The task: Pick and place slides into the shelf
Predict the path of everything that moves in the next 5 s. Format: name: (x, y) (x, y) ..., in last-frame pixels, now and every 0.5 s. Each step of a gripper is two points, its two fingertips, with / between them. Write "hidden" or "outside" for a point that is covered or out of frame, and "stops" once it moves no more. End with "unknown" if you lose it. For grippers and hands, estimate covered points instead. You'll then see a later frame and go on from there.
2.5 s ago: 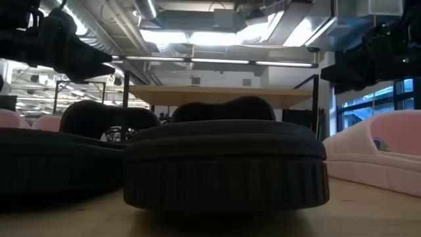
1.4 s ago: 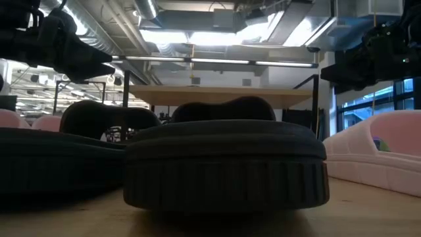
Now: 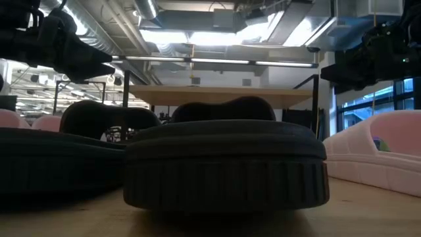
robot's right gripper: (323, 71)/(323, 75) (323, 71)/(323, 75) (323, 72)/(323, 76) (323, 72)/(323, 76) (325, 58)/(322, 65) (330, 25)/(323, 32) (363, 46)/(351, 59) outside outside outside outside

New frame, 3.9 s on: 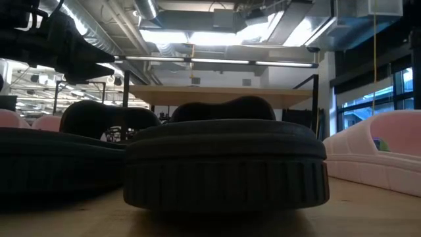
pink slide sandal: hidden hidden hidden hidden hidden (396, 79) (370, 52) (304, 31) (262, 39) (253, 62) (250, 78)
robot's right gripper: outside outside outside outside outside outside (353, 47)/(353, 47) (283, 39)/(283, 39) (257, 37)/(257, 37) (251, 76)/(251, 76) (248, 88)/(248, 88)

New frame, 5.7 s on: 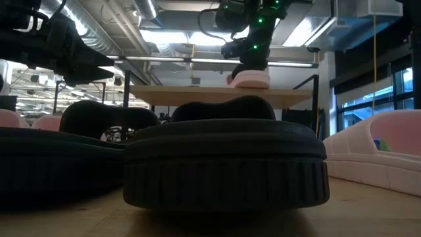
robot's left gripper: (114, 76)/(115, 65) (114, 76)/(115, 65) (114, 76)/(115, 65) (114, 76)/(115, 65) (114, 76)/(115, 65) (114, 76)/(115, 65) (114, 76)/(115, 65) (114, 76)/(115, 65) (114, 76)/(115, 65) (114, 76)/(115, 65) (115, 63)/(106, 47)
robot's right gripper: (247, 91)/(249, 87) (246, 92)/(250, 85) (248, 91)/(252, 83) (249, 90)/(253, 83) (249, 85)/(252, 80) (247, 55)/(251, 54) (280, 23)/(278, 24) (336, 31)/(317, 35) outside/(372, 58) outside/(385, 121) (405, 151)/(370, 132)

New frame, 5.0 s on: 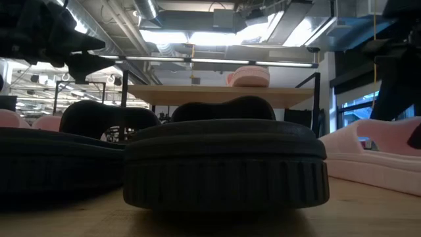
pink slide sandal: (376, 155) (374, 156) (374, 157) (373, 137) (313, 56) (244, 9) (211, 25) (205, 66) (210, 75) stops
robot's right gripper: (407, 150)/(370, 131) (378, 146)/(361, 134) (374, 143)/(364, 136) (368, 136)/(368, 136) outside outside (208, 15)/(208, 15) (205, 57)/(205, 57) (208, 67)/(208, 67) (208, 70)/(209, 69) (208, 71)/(209, 68)

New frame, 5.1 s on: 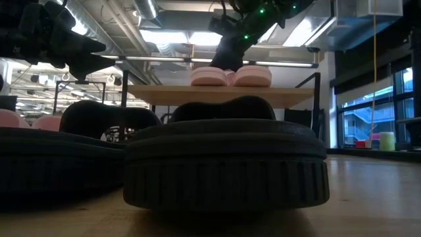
robot's right gripper: (208, 71)/(210, 67) (208, 72)/(210, 67) (207, 71)/(209, 67) (210, 45)/(212, 42) (226, 38)/(222, 38) (227, 57)/(221, 55) (215, 42)/(213, 45) (202, 27)/(203, 32) (202, 21)/(203, 31) outside (221, 29)/(213, 31)

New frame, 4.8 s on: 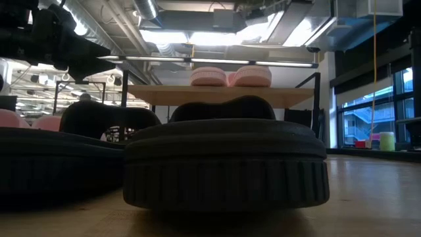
black slide sandal: (226, 158) (226, 158) (226, 158) (225, 139) (241, 147) (247, 158) (248, 156) (267, 121) (279, 58) (317, 91) (313, 125)
robot's right gripper: outside (228, 44)/(217, 38) (237, 119)/(232, 95) (220, 123)/(223, 103) (227, 154)/(226, 127) (227, 154)/(226, 133) (226, 146)/(226, 143) (245, 110)/(245, 109) (253, 74)/(253, 74) (284, 98)/(283, 97) (282, 135)/(282, 134)

